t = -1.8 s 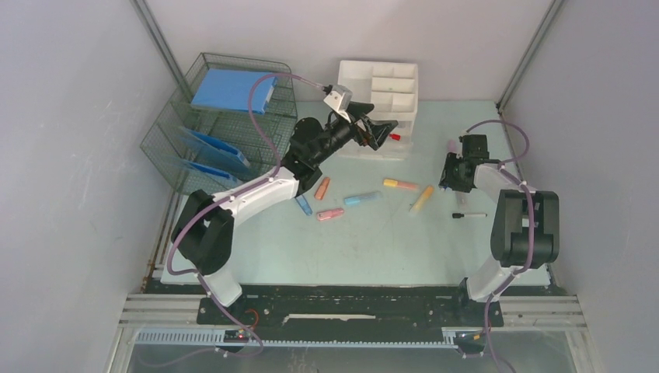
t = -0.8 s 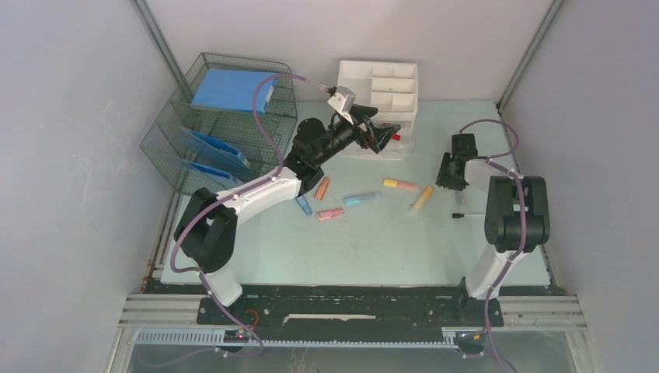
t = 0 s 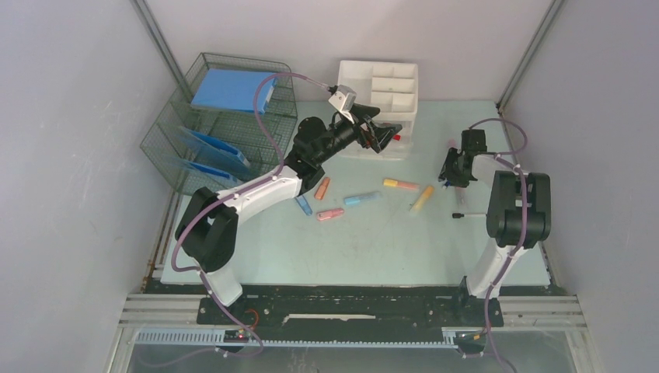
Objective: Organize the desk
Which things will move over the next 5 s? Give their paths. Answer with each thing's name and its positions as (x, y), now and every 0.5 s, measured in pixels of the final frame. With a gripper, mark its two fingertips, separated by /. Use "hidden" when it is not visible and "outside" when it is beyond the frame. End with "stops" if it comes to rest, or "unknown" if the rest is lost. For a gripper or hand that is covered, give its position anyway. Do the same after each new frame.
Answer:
blue-capped white marker: (446, 174) (446, 174) (446, 171) (448, 159) (440, 151) (429, 154) (427, 153) (406, 142) hidden (366, 127) (370, 135)
robot's left gripper: (380, 109)/(400, 125) (382, 110)/(401, 125) (385, 113)/(403, 127) (394, 117)/(407, 125) (407, 127)/(417, 128) (419, 134)/(427, 135) (434, 142)/(434, 142) (417, 132)/(417, 132) (378, 108)/(378, 108) (370, 99)/(373, 104) (359, 104)/(379, 126)
robot's right gripper: (441, 180)/(452, 184) (445, 180)/(449, 181) (447, 184)/(447, 184) (456, 169)/(456, 169) (442, 157)/(442, 157) (430, 161)/(430, 161) (429, 162)/(429, 162) (425, 174)/(435, 162) (427, 178)/(438, 164) (427, 183)/(438, 168) (432, 182)/(447, 168)

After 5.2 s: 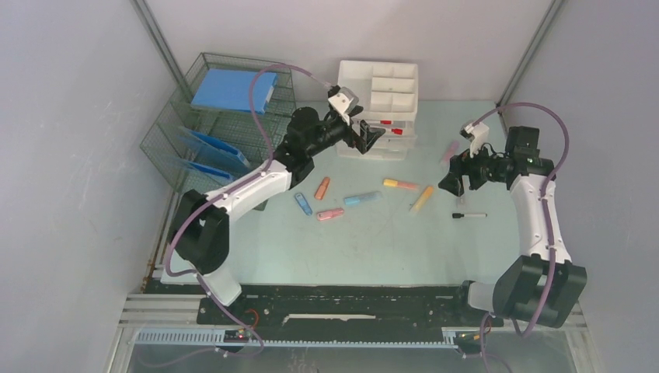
black-capped white marker: (470, 215) (470, 215) (470, 215) (469, 218) (461, 219) (443, 207) (431, 186) (444, 172) (448, 163) (448, 162) (433, 157)
robot's left gripper: (364, 109)/(384, 129) (371, 125)/(387, 146) (378, 131)/(393, 155) (381, 133)/(396, 159) (382, 132)/(396, 159) (389, 132)/(400, 153) (397, 132)/(403, 145) (417, 148)/(430, 158) (432, 159)/(441, 166) (444, 169)/(450, 175) (444, 172)/(444, 172)
robot's right gripper: (440, 184)/(457, 171) (454, 220)/(469, 203) (461, 222)/(469, 206) (463, 220)/(466, 214) (456, 222)/(456, 222) (436, 201)/(436, 201) (430, 178)/(430, 178) (446, 165)/(446, 165) (450, 156)/(450, 156) (449, 155)/(449, 155) (444, 160)/(448, 156)

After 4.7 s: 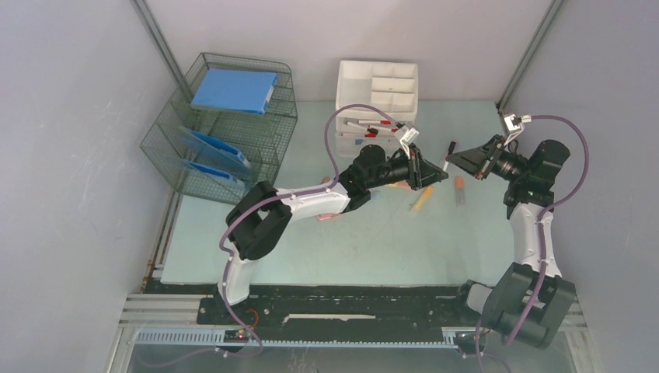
blue-capped white marker: (373, 141) (373, 141) (373, 141) (373, 141) (373, 141) (373, 141) (373, 139) (372, 130) (369, 123) stops
black-capped white marker: (448, 162) (424, 155) hidden hidden hidden hidden (356, 123) (359, 123) hidden hidden hidden
robot's left gripper: (447, 174)/(448, 175) (430, 168)/(430, 168) (377, 131)/(377, 131) (359, 116)/(360, 118) (352, 107)/(362, 128) (342, 124)/(366, 143) (360, 145)/(362, 146) (364, 125)/(365, 125) (362, 118)/(367, 118) (341, 126)/(362, 133) (329, 152)/(349, 161)
robot's right gripper: (448, 155)/(448, 155) (442, 166)/(450, 158) (441, 174)/(454, 161) (437, 178)/(451, 164) stops

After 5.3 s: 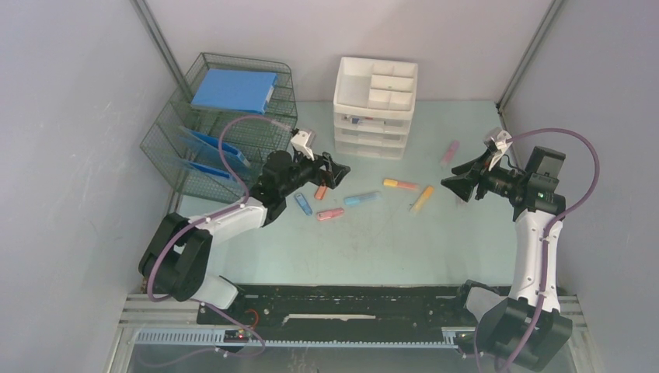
robot's left gripper: (329, 160)/(349, 168) (334, 175)/(355, 185) (344, 176)/(366, 187) (361, 147)/(375, 140) (364, 141)/(372, 129) (366, 139)/(373, 126) (372, 135)/(375, 123) (370, 143)/(373, 135) (370, 146)/(372, 138) (369, 145)/(372, 134) (368, 138)/(370, 128)

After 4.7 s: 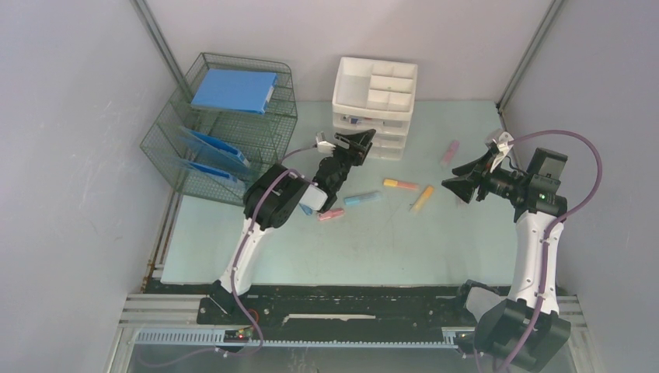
robot's left gripper: (370, 141)/(373, 130) (367, 136)/(369, 127) (367, 140)/(368, 133) (366, 140)/(368, 134) (366, 143)/(367, 137) (369, 137)/(371, 130) (367, 137)/(368, 134) (365, 142)/(365, 141) (358, 153)/(359, 150) (347, 164)/(356, 157) (354, 139)/(361, 141)

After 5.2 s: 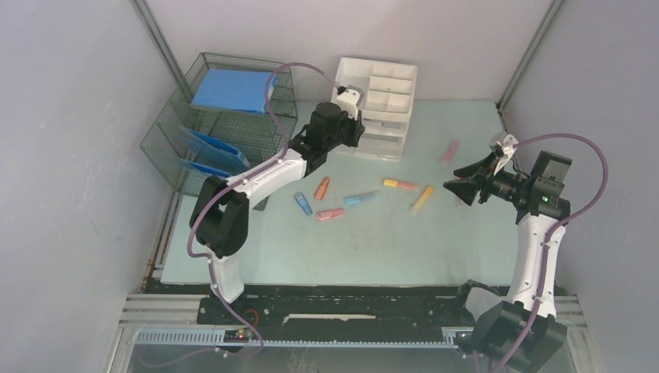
robot's left gripper: (361, 127)/(364, 129) (362, 136)/(364, 137) (363, 134)/(366, 136) (366, 138)/(369, 139) (366, 146)/(368, 148) (361, 148)/(365, 151) (331, 152)/(354, 163) (324, 183)/(346, 190) (310, 181)/(329, 188) (313, 186)/(326, 191) (319, 189)/(324, 191)

